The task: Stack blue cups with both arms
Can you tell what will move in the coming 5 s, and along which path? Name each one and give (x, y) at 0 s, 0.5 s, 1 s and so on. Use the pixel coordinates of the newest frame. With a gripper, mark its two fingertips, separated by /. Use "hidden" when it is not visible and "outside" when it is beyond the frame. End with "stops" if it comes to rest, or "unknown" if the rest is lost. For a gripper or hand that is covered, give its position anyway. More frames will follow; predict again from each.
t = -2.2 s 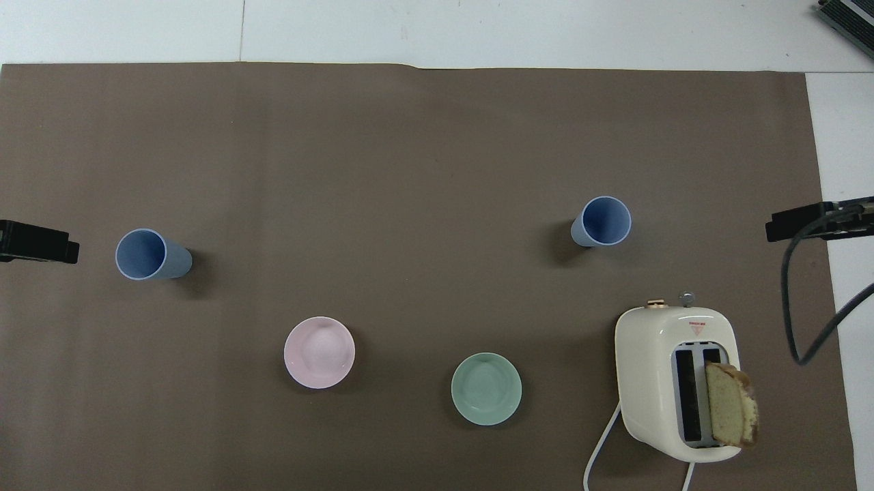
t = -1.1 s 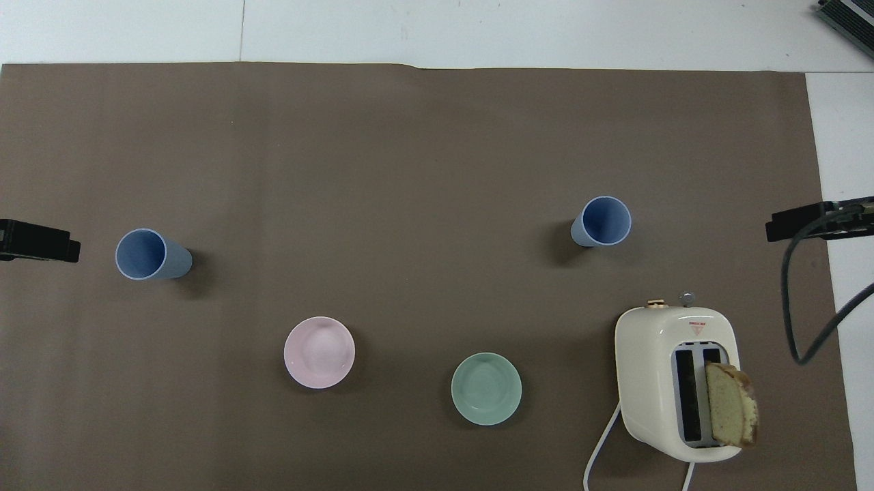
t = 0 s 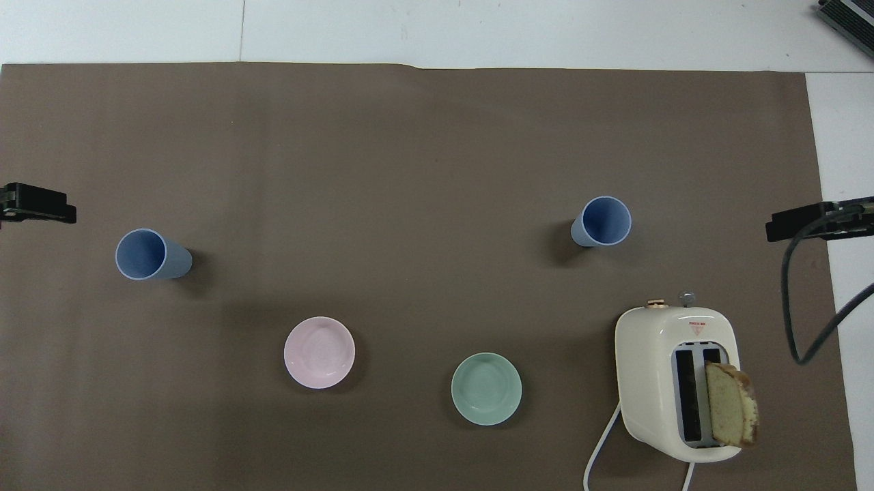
blue cup: (153, 255) (153, 255) (153, 255) (153, 255) (154, 253) (166, 226) (226, 204) (307, 213) (378, 228) (388, 233) (398, 237)
robot's left gripper: (65, 215)/outside (117, 226)/(57, 233) (123, 237)/(67, 243) (139, 250)/(87, 254) (137, 255)/(110, 257) (126, 235)/(124, 235) (221, 207)/(218, 208) (335, 225)/(332, 226) (374, 236)/(371, 236) (379, 238)/(376, 239) (388, 235)/(363, 239)

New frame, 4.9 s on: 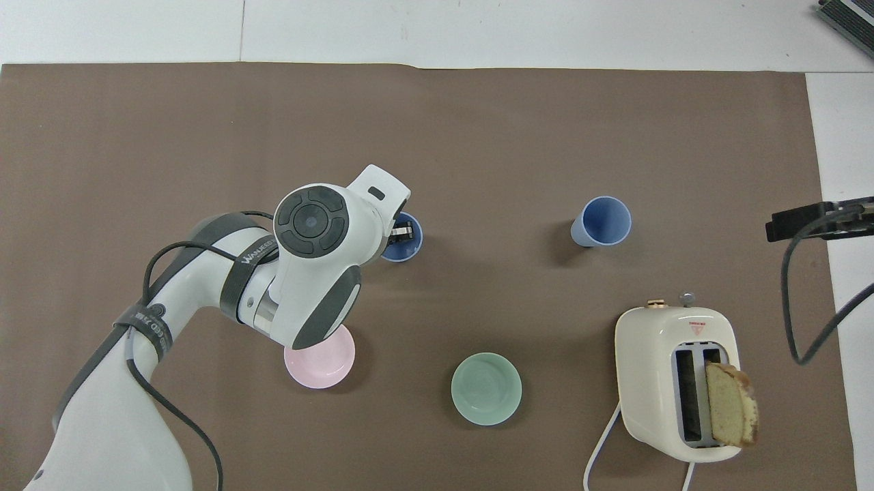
blue cup: (601, 222) (601, 222) (601, 222) (601, 222) (601, 222) (601, 222) (601, 222) (601, 222) (602, 223) (578, 203) (453, 214)
robot's left gripper: (384, 237)/(369, 239) (388, 215)/(337, 227) (295, 201)/(236, 210) (214, 215)/(150, 216) (156, 229)/(86, 226) (100, 240)/(14, 236) (89, 247)/(1, 243) (91, 248)/(2, 243) (91, 248)/(2, 243) (84, 249)/outside (84, 249)/outside
robot's right gripper: (854, 226)/(774, 231) (854, 226)/(774, 231) (849, 227)/(770, 232) (784, 219)/(716, 225) (698, 198)/(643, 206) (660, 206)/(610, 215) (657, 215)/(610, 223) (638, 217)/(621, 221) (629, 217)/(626, 217) (591, 193)/(588, 193) (487, 213)/(483, 213)

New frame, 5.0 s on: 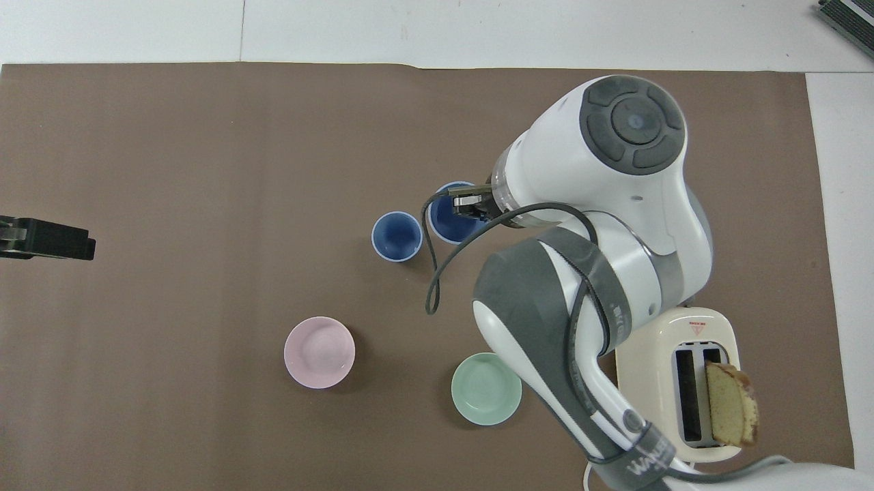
blue cup: (457, 213) (408, 221) (396, 228) (390, 230) (394, 227) (397, 230) stops
robot's right gripper: (493, 212)/(489, 212) (444, 219)/(440, 219) (421, 230)/(417, 230) (422, 224)/(419, 224) (427, 229)/(424, 230) (428, 228)/(425, 228) (439, 227)/(412, 228) (465, 218)/(411, 220) (564, 190)/(504, 187) (707, 187)/(636, 189) (788, 202)/(710, 208)

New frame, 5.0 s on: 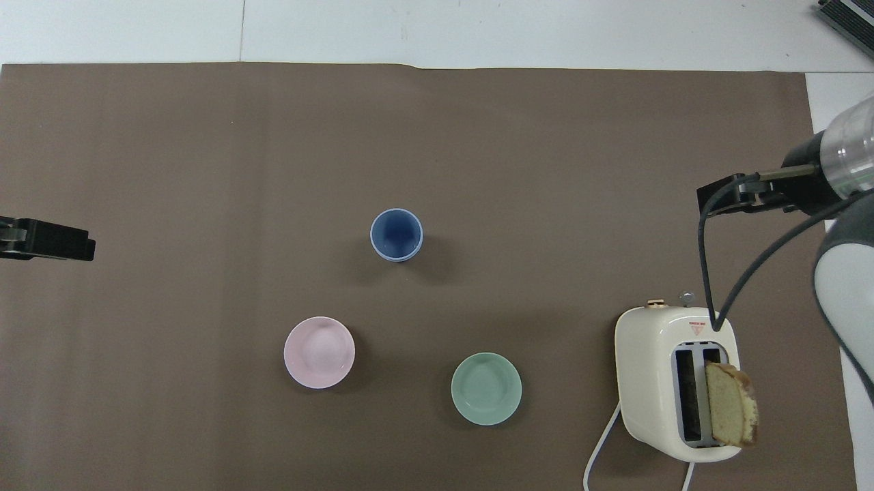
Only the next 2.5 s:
robot's right gripper: (792, 202)/(714, 207) (832, 205)/(754, 206) (828, 206)/(751, 207) (828, 206)/(750, 208) (830, 207)/(752, 209) (842, 221)/(761, 222)

